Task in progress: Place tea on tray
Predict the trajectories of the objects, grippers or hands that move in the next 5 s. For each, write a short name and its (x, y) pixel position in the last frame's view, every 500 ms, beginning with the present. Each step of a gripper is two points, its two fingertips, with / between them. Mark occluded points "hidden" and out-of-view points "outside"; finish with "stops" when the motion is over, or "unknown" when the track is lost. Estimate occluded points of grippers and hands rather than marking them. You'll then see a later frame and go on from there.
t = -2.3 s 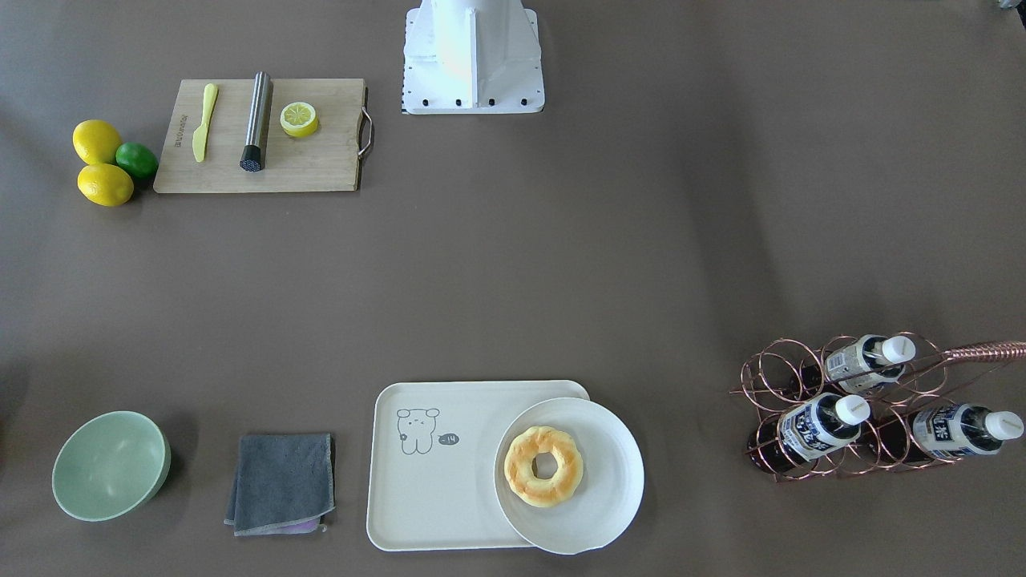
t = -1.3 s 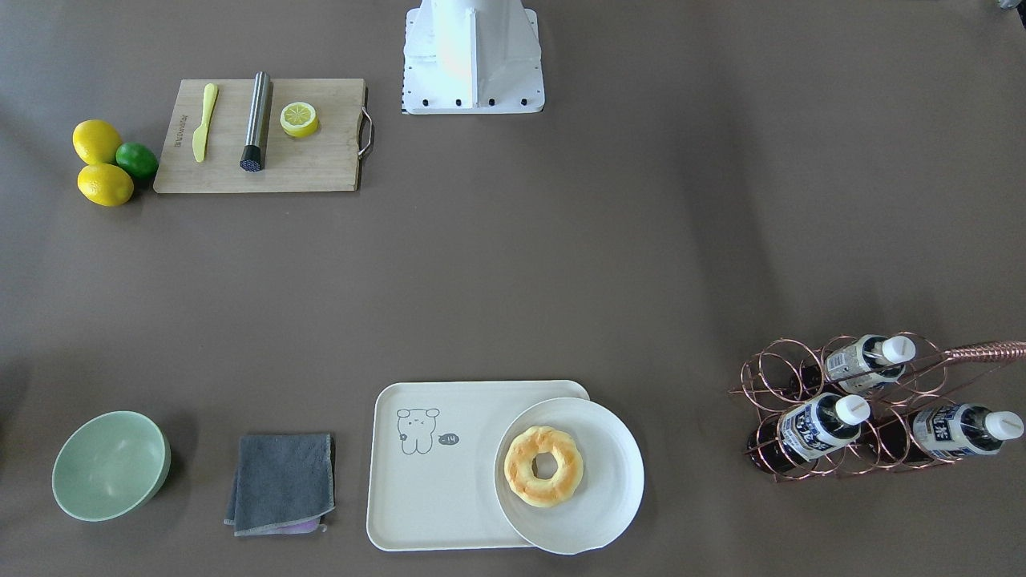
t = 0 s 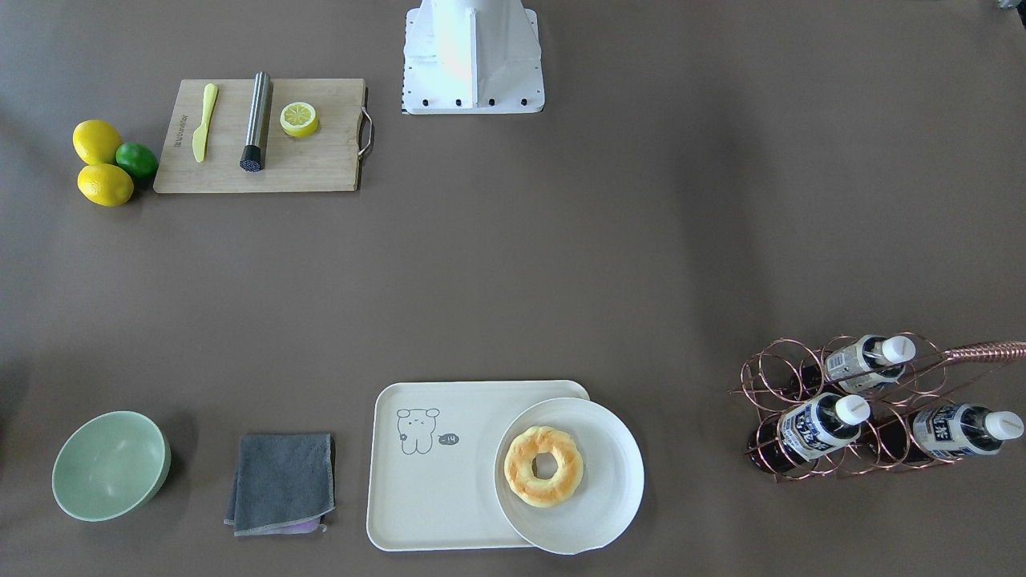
robot's left gripper: outside outside outside outside/(1001, 218) (1000, 269)/(928, 259) (939, 306)/(869, 298) (923, 330)/(856, 322) (916, 342)/(855, 335) (917, 348)/(857, 341) (921, 351)/(861, 345) (920, 355)/(865, 349)

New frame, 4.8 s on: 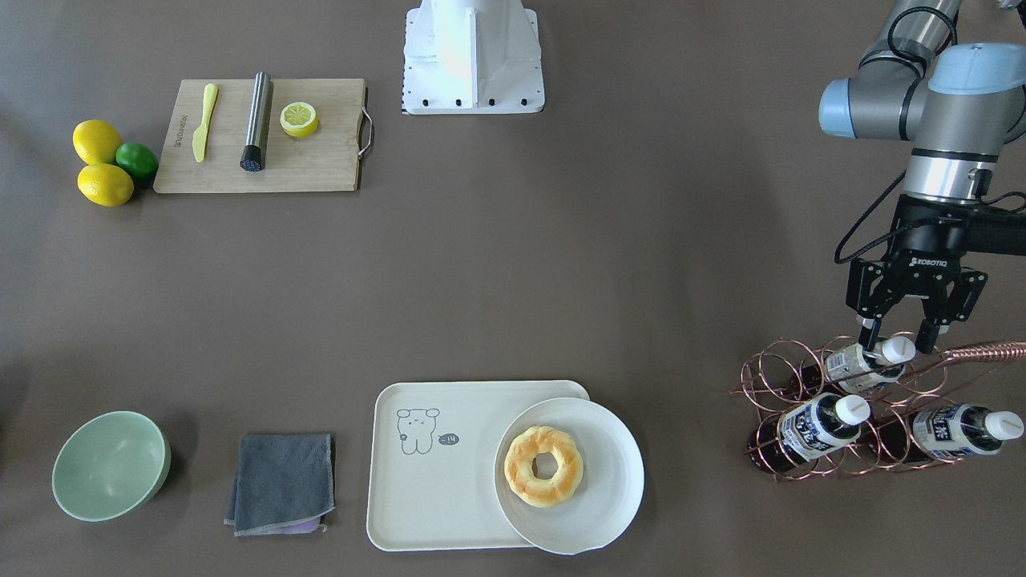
dark tea bottle with white cap: (853, 365) (853, 365) (853, 365) (853, 365) (853, 365) (854, 365) (862, 362) (896, 339) (889, 316) (847, 293) (780, 269)
robot's left gripper: (920, 354)/(864, 348) (920, 356)/(868, 351) (929, 359)/(878, 354) (930, 363)/(880, 358) (922, 373)/(876, 368) (918, 375)/(881, 370) (922, 374)/(895, 371) (979, 359)/(950, 354) outside/(1018, 290) (1000, 264)/(968, 255) (806, 249)/(776, 237)

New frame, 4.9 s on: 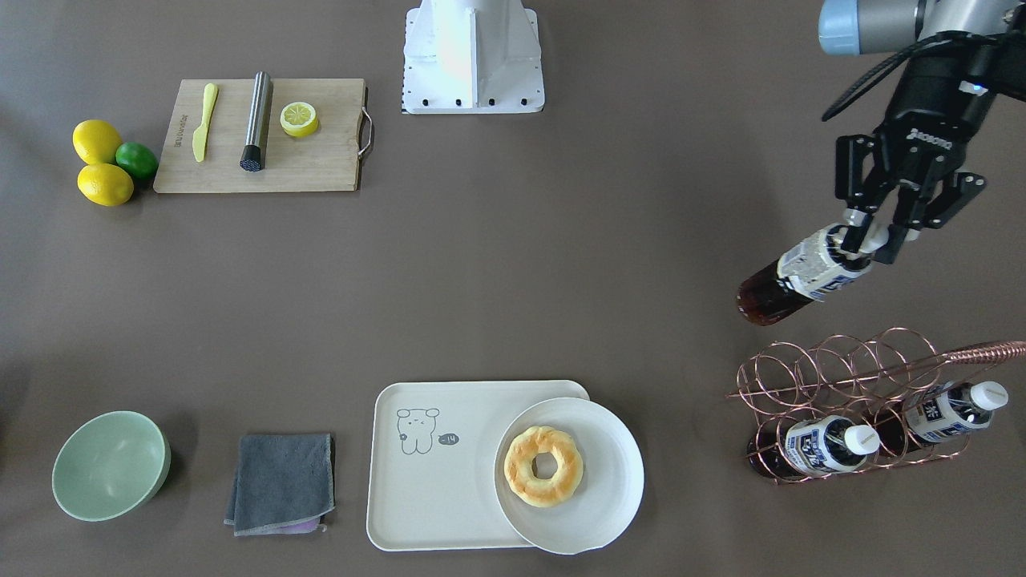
dark tea bottle with white cap: (810, 272) (589, 250) (521, 233) (482, 223) stops
robot's left gripper: (836, 252)/(806, 240) (599, 222)/(573, 210) (477, 188)/(454, 178) (466, 188)/(444, 180) (467, 188)/(443, 179) (489, 164)/(427, 138) (551, 165)/(477, 133) (738, 204)/(669, 180) (924, 204)/(861, 191) (1024, 212)/(961, 198) outside/(969, 201)
robot's right gripper: outside outside outside outside outside outside outside outside outside (150, 253)/(78, 275) (375, 219)/(308, 238)

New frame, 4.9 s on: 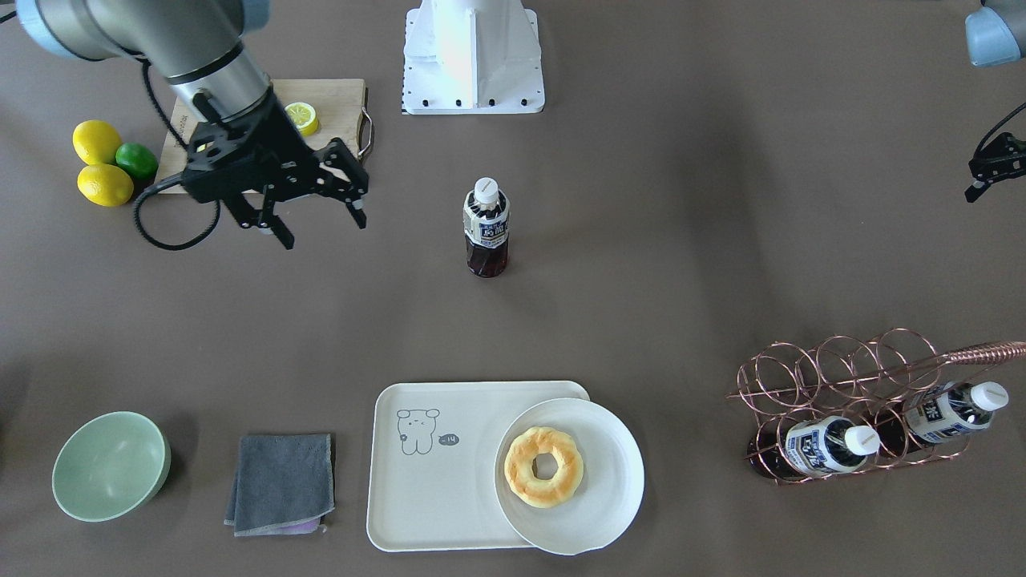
robot's right gripper: (350, 229)/(282, 250) (470, 174)/(401, 186) (502, 172)/(435, 178) (517, 179)/(451, 183) (514, 188)/(456, 190) (509, 194)/(461, 195) (509, 195)/(461, 196) (511, 202)/(464, 204) (513, 206)/(466, 208) (499, 208)/(477, 208) (499, 213)/(476, 213)

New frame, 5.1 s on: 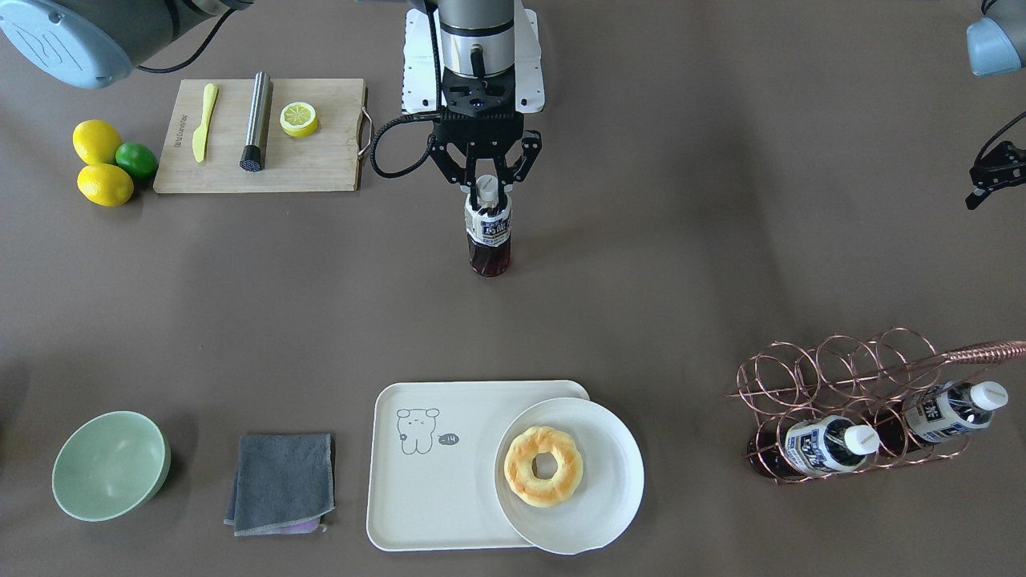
dark tea bottle with white cap: (489, 228) (461, 315) (433, 403) (421, 440) stops
robot's left gripper: outside/(970, 208) outside/(970, 206) (1024, 212)/(965, 198) (1024, 209)/(966, 195) (1024, 209)/(967, 195) outside/(967, 195) outside/(968, 195) outside/(970, 190) outside/(982, 187) outside/(1016, 190) outside
robot's right gripper: (497, 216)/(473, 217) (454, 284)/(427, 283) (432, 407)/(404, 405) (424, 444)/(396, 442) (423, 445)/(396, 443) (423, 446)/(396, 444) (447, 443)/(378, 439) (426, 441)/(338, 436) (188, 401)/(95, 402) outside outside

